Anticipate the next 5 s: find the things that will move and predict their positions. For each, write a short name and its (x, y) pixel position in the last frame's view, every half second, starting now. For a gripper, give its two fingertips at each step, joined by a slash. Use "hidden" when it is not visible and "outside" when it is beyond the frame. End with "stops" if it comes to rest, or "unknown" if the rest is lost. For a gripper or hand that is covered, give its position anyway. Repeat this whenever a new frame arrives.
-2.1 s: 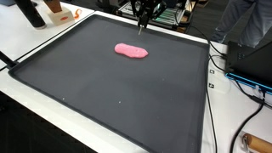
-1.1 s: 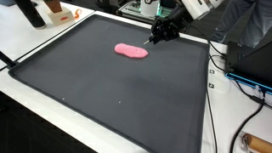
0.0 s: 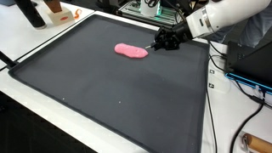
thin wooden stick: (150, 46) (148, 47) (146, 48) (143, 44) (142, 39) (141, 30) (140, 25) (139, 23) (139, 22) (139, 23) (135, 32)
gripper: (151, 47)/(154, 49) (149, 47)/(152, 50) (146, 48)/(150, 50) (143, 44)/(147, 47) (141, 39)/(145, 41) (138, 30)/(143, 32) (136, 23)/(142, 25) (136, 20)/(141, 21) (136, 19)/(141, 20) (135, 19)/(141, 20) (130, 31)/(136, 31)

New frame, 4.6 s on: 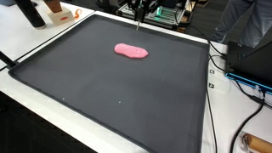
thin wooden stick: (139, 24) (134, 34) (131, 38) (130, 41) (129, 43) (129, 45) (129, 46) (129, 45) (129, 44) (129, 41) (133, 33)
gripper: (134, 21)/(140, 22) (129, 32)/(135, 33) (127, 37)/(132, 37) (124, 40)/(129, 40) (124, 42)/(128, 42) (125, 45)/(130, 44) (125, 46)/(130, 45) (125, 46)/(130, 46) (125, 45)/(130, 45) (125, 41)/(130, 41) (124, 33)/(130, 33)

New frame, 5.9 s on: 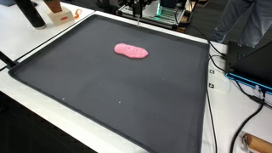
thin wooden stick: (139, 20) (140, 18) (142, 17) (140, 15) (128, 15) (118, 19) (114, 21) (112, 26) (111, 30) (112, 32) (114, 33)
gripper: (134, 17)/(139, 17) (139, 14)/(144, 13) (139, 13)/(145, 13) (136, 13)/(141, 13) (121, 12)/(126, 10) (111, 17)/(115, 14) (108, 22)/(111, 18) (105, 27)/(108, 24) (105, 32)/(107, 29) (106, 34)/(108, 31) (106, 35)/(109, 32)

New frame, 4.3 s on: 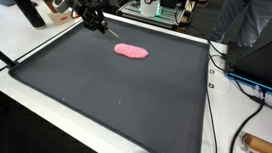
thin wooden stick: (111, 31) (112, 33) (117, 32) (122, 30) (127, 28) (130, 27) (133, 26) (133, 26) (134, 27) (139, 30) (145, 36)
gripper: (105, 33)/(108, 30) (106, 34)/(108, 32) (107, 35)/(110, 32) (114, 32)/(118, 29) (121, 28)/(125, 26) (127, 26)/(132, 24) (128, 24)/(133, 23) (128, 24)/(133, 23) (128, 24)/(133, 23) (140, 29)/(144, 28) (147, 36)/(151, 37)

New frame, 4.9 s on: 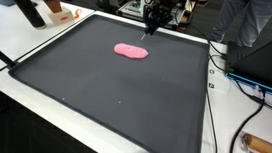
thin wooden stick: (144, 35) (146, 39) (148, 43) (148, 44) (147, 45) (145, 46) (143, 46) (139, 43) (137, 38) (138, 33) (138, 28)
gripper: (146, 33)/(150, 34) (149, 41)/(152, 42) (150, 42)/(153, 44) (151, 44)/(153, 46) (149, 46)/(152, 48) (146, 46)/(149, 48) (143, 46)/(146, 48) (139, 42)/(143, 44) (136, 37)/(140, 39) (134, 31)/(139, 33) (134, 24)/(139, 25)

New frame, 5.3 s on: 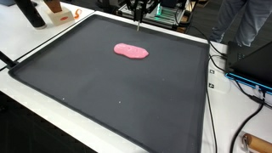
thin wooden stick: (139, 25) (139, 22) (139, 22) (138, 27) (137, 34) (134, 40) (132, 44) (132, 46) stops
gripper: (134, 21)/(140, 22) (134, 17)/(139, 19) (133, 17)/(139, 19) (134, 22)/(140, 23) (132, 33)/(138, 34) (129, 40)/(134, 40) (129, 43)/(134, 44) (129, 45)/(133, 46) stops

